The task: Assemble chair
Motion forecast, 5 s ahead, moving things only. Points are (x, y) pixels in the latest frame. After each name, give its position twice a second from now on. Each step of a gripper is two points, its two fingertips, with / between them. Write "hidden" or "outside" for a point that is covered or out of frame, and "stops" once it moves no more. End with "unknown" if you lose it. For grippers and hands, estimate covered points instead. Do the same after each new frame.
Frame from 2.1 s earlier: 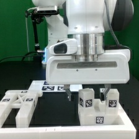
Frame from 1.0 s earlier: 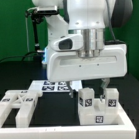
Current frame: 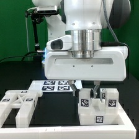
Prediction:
gripper: (79, 96)/(91, 97) (77, 96)/(86, 98) (78, 95)/(83, 98) (74, 94)/(91, 99) (71, 95)/(94, 98) (72, 97)/(97, 96) (73, 98)/(96, 95) (79, 97)/(90, 96) (79, 96)/(90, 97) (80, 95)/(89, 97) (82, 95)/(88, 98)

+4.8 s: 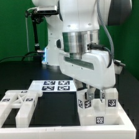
white chair seat: (98, 113) (98, 114) (98, 114) (98, 114) (98, 114) (96, 114) (92, 115) (89, 116) stops
white chair leg: (85, 103) (86, 104) (86, 104) (86, 104) (86, 104) (84, 104) (78, 104) (75, 104) (75, 104) (75, 104) (75, 105)
white chair leg: (111, 101) (112, 103) (112, 103) (112, 103) (112, 103) (109, 104) (104, 106) (101, 109) stops
gripper: (82, 95)/(88, 98) (77, 94)/(93, 100) (73, 96)/(96, 98) (72, 98)/(97, 96) (75, 98)/(92, 96) (78, 97)/(89, 97) (73, 97)/(83, 98) (66, 92)/(87, 95) (66, 86)/(89, 89) (66, 94)/(88, 97) (64, 103)/(86, 107)

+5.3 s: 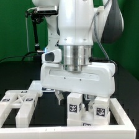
white chair seat: (89, 118) (89, 118) (89, 118) (89, 118) (89, 118) (89, 118) (84, 119) (79, 103) (76, 99) (73, 95) (69, 95)
white chair leg: (75, 107) (76, 108) (76, 108) (76, 108) (76, 108) (75, 108) (70, 109) (64, 90) (62, 88) (58, 93) (54, 102)
white chair leg: (102, 110) (103, 110) (103, 110) (103, 110) (103, 110) (103, 109) (98, 110) (93, 91) (91, 88) (87, 93) (82, 102)
gripper: (64, 106)/(86, 110) (67, 107)/(89, 110) (65, 101)/(90, 102) (65, 103)/(89, 105) (64, 113)/(87, 115) (68, 114)/(83, 116) (71, 115)/(80, 115) (66, 98)/(75, 98) (63, 92)/(72, 92) (58, 84)/(67, 84) (54, 86)/(62, 85)

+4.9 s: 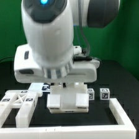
white chair seat: (69, 95) (69, 96) (68, 97) (66, 97) (64, 97) (63, 96) (63, 96) (63, 96) (67, 96) (71, 96) (71, 96)
white chair leg: (54, 101) (55, 106) (56, 111) (55, 112) (55, 113) (54, 114) (54, 114) (54, 114) (57, 113) (61, 112) (61, 113)
white chair leg: (82, 101) (82, 106) (81, 111) (80, 111) (79, 111) (78, 111) (78, 111) (78, 111) (81, 111) (84, 111) (85, 111)
gripper: (55, 85)/(63, 85) (54, 84)/(62, 84) (50, 86)/(66, 86) (43, 86)/(66, 86) (36, 86)/(59, 87) (34, 90)/(58, 91) (23, 90)/(48, 90) (15, 95)/(40, 94) (22, 96)/(45, 96) (30, 96)/(52, 97) (12, 97)/(37, 96)

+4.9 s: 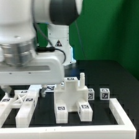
white chair backrest: (17, 105) (17, 105) (17, 105) (17, 105) (17, 105) (17, 105) (16, 95) (14, 85) (15, 77) (21, 73) (39, 66)
gripper: (17, 96)/(41, 96) (10, 100)/(35, 101) (11, 111)/(35, 111) (11, 112)/(35, 111) (12, 115)/(36, 114) (14, 117)/(37, 116) (20, 117)/(30, 116) (19, 109)/(29, 108) (21, 77)/(33, 77) (27, 81)/(38, 81) (57, 66)/(68, 66)

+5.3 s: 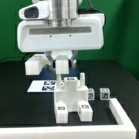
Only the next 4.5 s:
white chair seat: (71, 96) (71, 96) (71, 96) (71, 96) (71, 96) (70, 96) (70, 96) (69, 96) (69, 96) (68, 95)
white chair leg: (61, 113) (61, 113) (61, 113) (61, 113) (61, 113) (61, 113) (60, 113) (59, 113) (59, 113) (57, 111)
white chair leg: (85, 111) (85, 111) (85, 111) (85, 111) (85, 111) (85, 111) (84, 111) (83, 112) (83, 111) (81, 110)
white chair backrest: (50, 61) (67, 60) (70, 65) (70, 66) (69, 66) (69, 67) (69, 68) (69, 69) (69, 73) (67, 79)
gripper: (56, 67)/(67, 67) (76, 67)/(87, 66) (77, 69)/(88, 69) (78, 72)/(88, 72) (77, 71)/(87, 70) (78, 72)/(88, 71) (79, 72)/(90, 72) (77, 76)/(88, 75) (77, 79)/(87, 78) (75, 86)/(85, 85)

